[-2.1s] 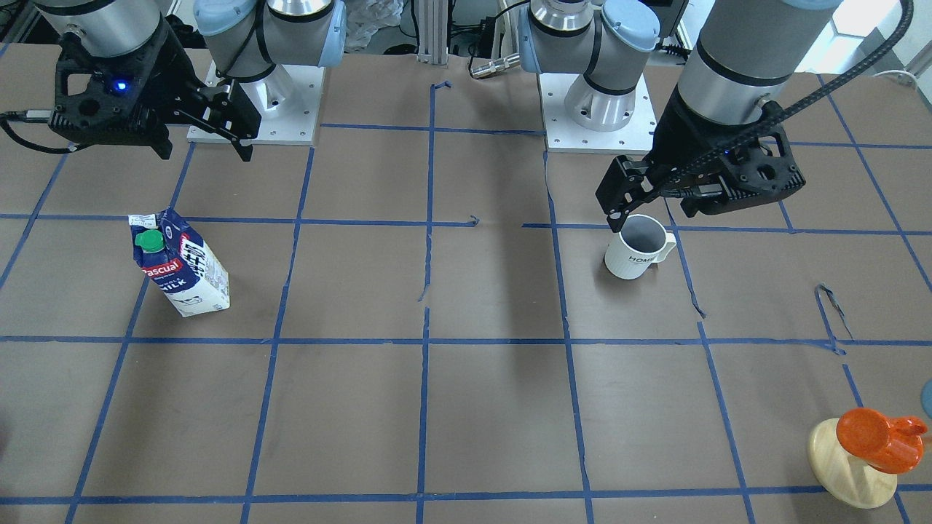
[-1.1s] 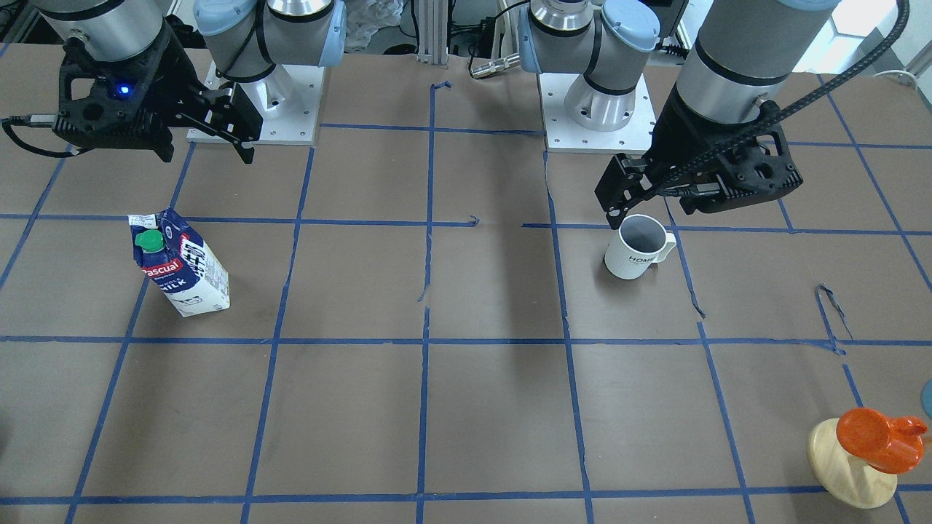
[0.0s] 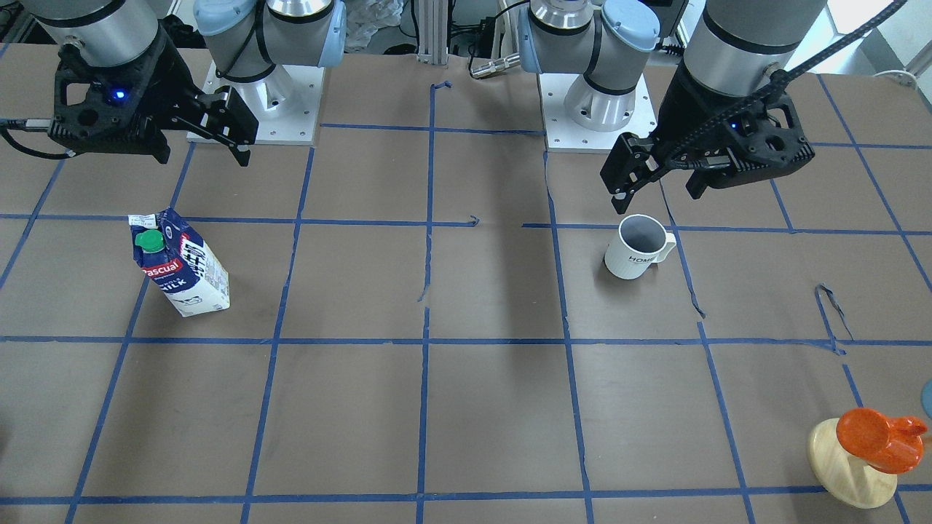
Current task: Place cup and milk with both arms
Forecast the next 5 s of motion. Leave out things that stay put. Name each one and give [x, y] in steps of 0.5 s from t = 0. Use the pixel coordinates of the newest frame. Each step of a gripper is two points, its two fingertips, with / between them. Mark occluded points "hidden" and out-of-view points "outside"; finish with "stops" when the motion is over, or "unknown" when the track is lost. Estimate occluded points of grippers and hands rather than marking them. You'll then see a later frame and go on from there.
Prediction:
robot's left gripper: [688, 195]/[620, 209] [688, 196]/[621, 210] [687, 196]/[620, 210] [686, 196]/[619, 210] [686, 196]/[619, 210] [685, 197]/[618, 211] [679, 202]/[614, 216] [657, 228]/[597, 238] [641, 244]/[591, 254] [635, 236]/[590, 244] [625, 238]/[597, 242]
robot's right gripper: [242, 162]/[169, 159] [233, 167]/[162, 163] [177, 177]/[108, 171] [133, 194]/[62, 189] [130, 220]/[58, 218] [144, 221]/[77, 220] [171, 224]/[107, 227] [181, 225]/[118, 229] [194, 223]/[133, 229] stops

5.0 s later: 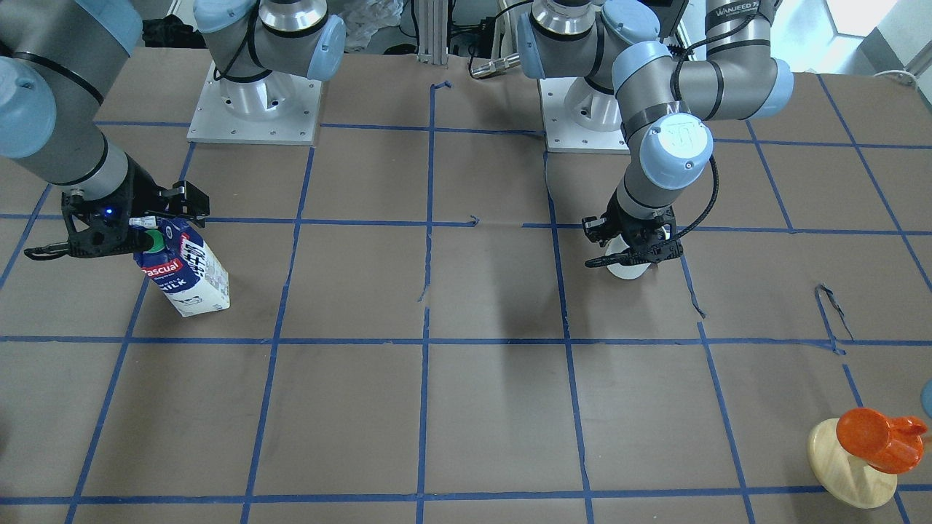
blue and white milk carton: [181, 265] [181, 265] [181, 265] [181, 265] [174, 269] [163, 276] [158, 280] [159, 281] [206, 279] [255, 275] [302, 275]
white mug: [636, 247] [639, 253] [641, 260] [618, 284] [562, 299] [489, 308] [444, 303] [433, 280] hidden [425, 271] [426, 271]
robot's left gripper: [625, 238]/[597, 242] [615, 241]/[613, 241] [626, 254]/[624, 255] [610, 276]/[607, 277] [539, 303]/[536, 304] [466, 321]/[463, 323] [406, 297]/[403, 298] [404, 275]/[401, 276] [412, 270]/[393, 279] [462, 264]/[406, 285] [578, 233]/[509, 246]
robot's right gripper: [199, 222]/[139, 229] [196, 227]/[135, 234] [195, 232]/[133, 238] [193, 232]/[132, 240] [185, 241]/[136, 248] [168, 248]/[142, 251] [147, 253]/[121, 255] [149, 252]/[122, 255] [186, 254]/[161, 254] [250, 251]/[226, 249] [310, 251]/[287, 249]

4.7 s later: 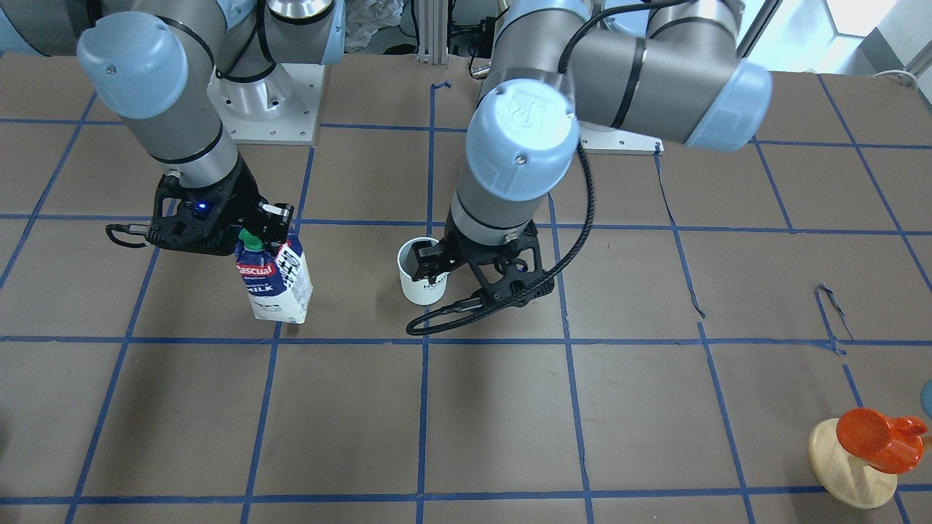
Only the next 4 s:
blue and white milk carton: [275, 274] [323, 276] [369, 278] [372, 276] stops
robot's left gripper: [505, 254]/[442, 272] [627, 217]/[556, 227] [640, 194]/[573, 201] [660, 201]/[592, 205] [670, 205]/[601, 206] stops
robot's right gripper: [274, 250]/[251, 248] [337, 258]/[315, 256] [367, 255]/[345, 254] [379, 249]/[357, 249] [390, 249]/[337, 248] [358, 254]/[295, 252] [259, 241]/[191, 232] [192, 204]/[119, 186] [240, 175]/[168, 165]

